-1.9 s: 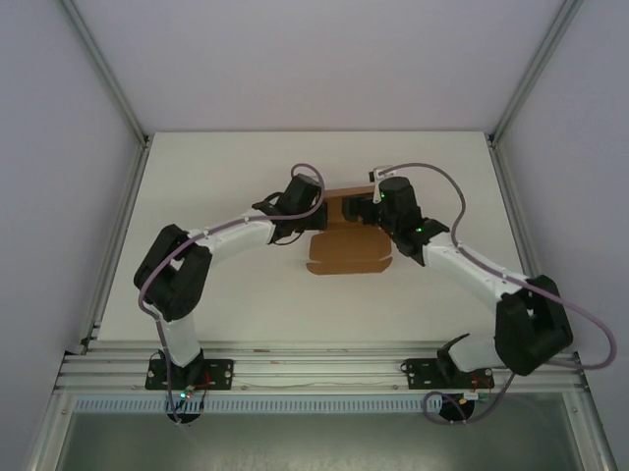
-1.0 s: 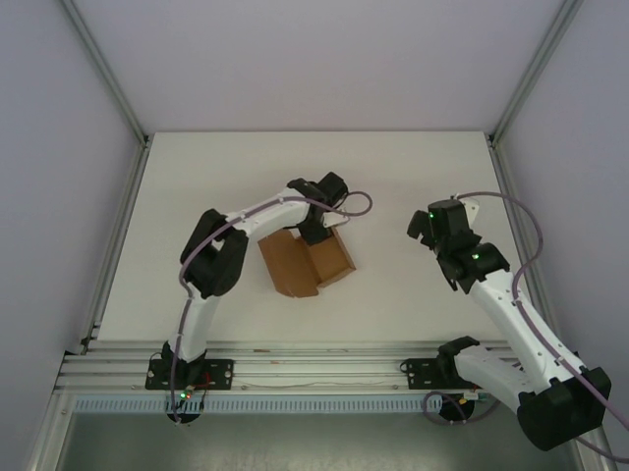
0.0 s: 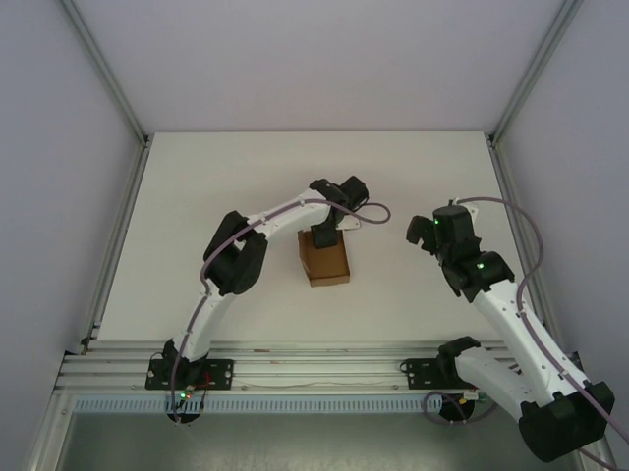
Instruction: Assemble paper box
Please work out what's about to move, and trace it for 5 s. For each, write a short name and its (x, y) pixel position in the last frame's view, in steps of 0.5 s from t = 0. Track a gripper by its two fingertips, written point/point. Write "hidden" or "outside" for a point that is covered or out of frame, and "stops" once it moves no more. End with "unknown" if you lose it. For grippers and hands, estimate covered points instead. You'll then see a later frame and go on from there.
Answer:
brown cardboard box: (321, 252) (321, 252) (319, 251) (316, 248) (318, 245) (329, 241) (340, 237) (344, 235) (344, 234) (345, 225) (343, 215)
robot's left gripper: (321, 214)/(324, 238) (319, 158)/(337, 192) (229, 200)/(264, 203) (219, 227)/(254, 225) (211, 228)/(247, 223) (222, 220)/(256, 215) (273, 205)/(301, 217) (307, 190)/(320, 212) (318, 208)/(318, 211) (319, 202)/(320, 202) (322, 193)/(322, 193)
robot's right gripper: (414, 226)/(452, 232) (396, 226)/(433, 222) (333, 236)/(344, 212) (316, 235)/(318, 222) (332, 232)/(333, 230) (361, 256)/(365, 256) (352, 237)/(380, 231) (358, 218)/(375, 195) (369, 219)/(375, 210) (371, 209)/(373, 207) (365, 199)/(367, 199)

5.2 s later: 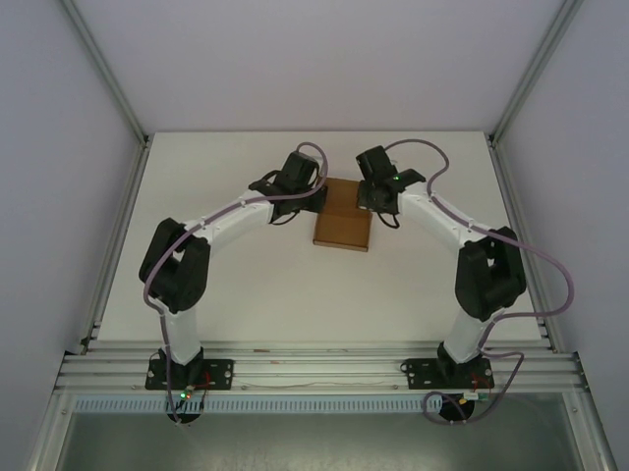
brown cardboard box: (344, 215) (343, 222) (342, 229) (340, 237) (334, 241) (334, 238) (333, 240) (332, 242) (331, 240) (333, 231) (347, 225)
robot's left gripper: (324, 193)/(324, 193) (326, 203)/(326, 203) (321, 212)/(329, 214) (289, 206)/(322, 209) (302, 212)/(327, 208) (307, 232)/(324, 228) (313, 232)/(322, 231) (310, 232)/(312, 231) (308, 233)/(311, 231) (301, 205)/(319, 207) (330, 218)/(342, 256)
robot's right gripper: (365, 199)/(367, 199) (366, 210)/(367, 210) (366, 219)/(367, 219) (363, 229)/(366, 228) (355, 235)/(360, 234) (353, 241)/(364, 238) (364, 260)/(392, 252) (356, 238)/(388, 236) (336, 238)/(353, 242) (341, 227)/(349, 231) (360, 219)/(368, 229)

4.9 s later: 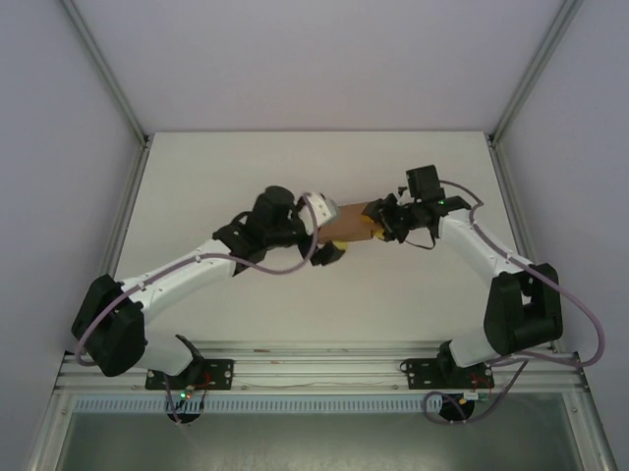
brown cardboard box: (347, 224) (348, 230) (350, 237) (346, 242) (337, 244) (339, 242) stops
robot's left gripper: (330, 208)/(346, 243) (313, 219)/(320, 255) (322, 229)/(325, 255) (325, 231)/(327, 250) (318, 237)/(320, 251) (325, 234)/(326, 248) (327, 235)/(327, 248) stops
robot's right gripper: (358, 217)/(366, 226) (356, 230)/(362, 240) (357, 231)/(363, 243) (353, 227)/(366, 249) (377, 210)/(399, 223) (371, 225)/(391, 207) (366, 228)/(375, 214) (367, 224)/(367, 224) stops

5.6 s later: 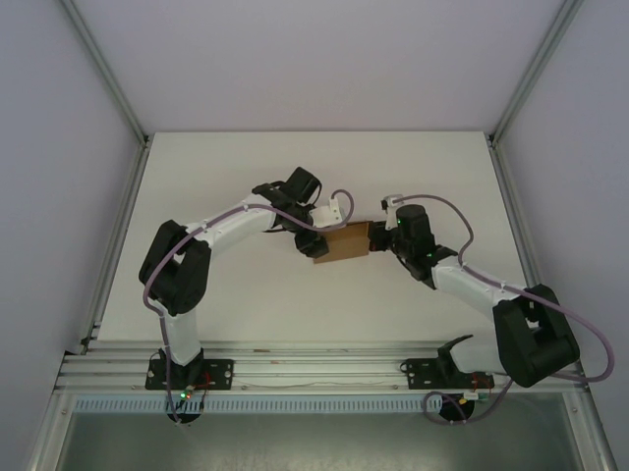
robot's left gripper: (325, 227)/(329, 248) (307, 210)/(324, 235) (311, 223)/(317, 230) (310, 224)/(315, 231) (312, 227)/(312, 227) (314, 228)/(315, 229) (320, 225)/(320, 225) (320, 232)/(320, 232) (320, 232)/(321, 232) (321, 233)/(321, 233) (314, 235)/(323, 238)
robot's right gripper: (367, 225)/(367, 225) (366, 228)/(366, 228) (365, 229)/(366, 229) (365, 230)/(366, 230) (364, 232)/(364, 232) (365, 234)/(365, 234) (368, 234)/(368, 234) (369, 236)/(369, 236) (359, 244)/(378, 238) (366, 222)/(386, 221) (368, 233)/(382, 233)

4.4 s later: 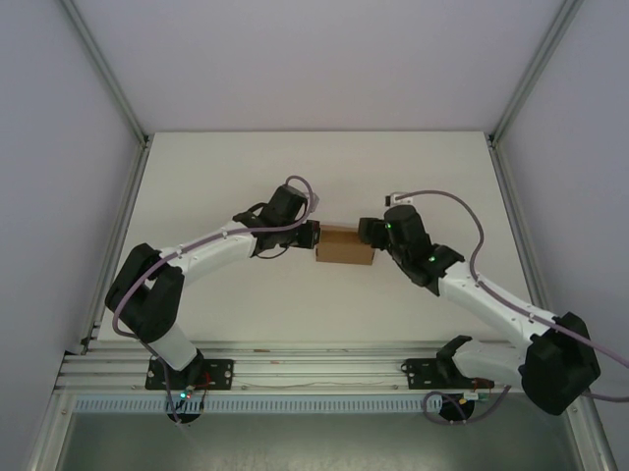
robot's left gripper: (321, 233)/(321, 233) (317, 234)/(324, 236) (301, 229)/(330, 240) (309, 227)/(337, 230) (317, 232)/(334, 232) (311, 238)/(326, 240) (305, 232)/(326, 236) (314, 249)/(321, 250) (310, 241)/(323, 243) (271, 205)/(303, 205) (227, 230)/(262, 225)
robot's right gripper: (361, 223)/(383, 219) (369, 233)/(382, 233) (368, 233)/(381, 233) (370, 237)/(382, 237) (370, 236)/(381, 236) (365, 234)/(373, 234) (364, 234)/(370, 234) (364, 233)/(368, 233) (364, 232)/(368, 232) (344, 222)/(373, 206) (332, 260)/(328, 224)

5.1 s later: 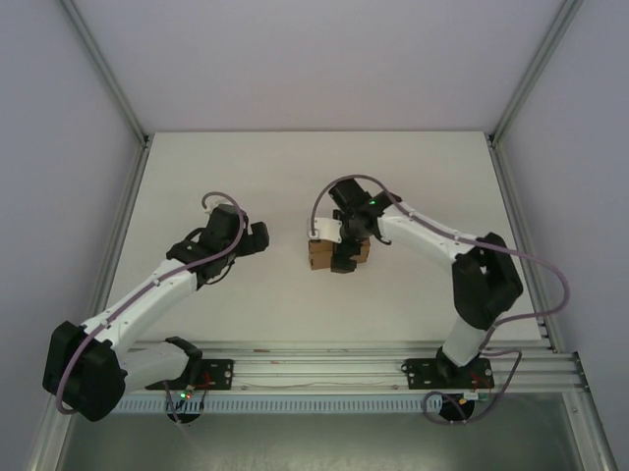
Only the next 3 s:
brown cardboard box: (339, 251) hidden hidden (345, 230) stops
robot's left gripper: (225, 234)/(261, 229) (224, 237)/(260, 231) (221, 236)/(256, 229) (221, 235)/(257, 230) (189, 221)/(224, 211) (178, 223)/(213, 217) (179, 213)/(214, 209)
robot's right gripper: (333, 264)/(327, 229) (334, 244)/(332, 230) (341, 237)/(340, 217) (351, 260)/(353, 226) (408, 213)/(445, 204) (417, 220)/(452, 220) (428, 215)/(462, 220)

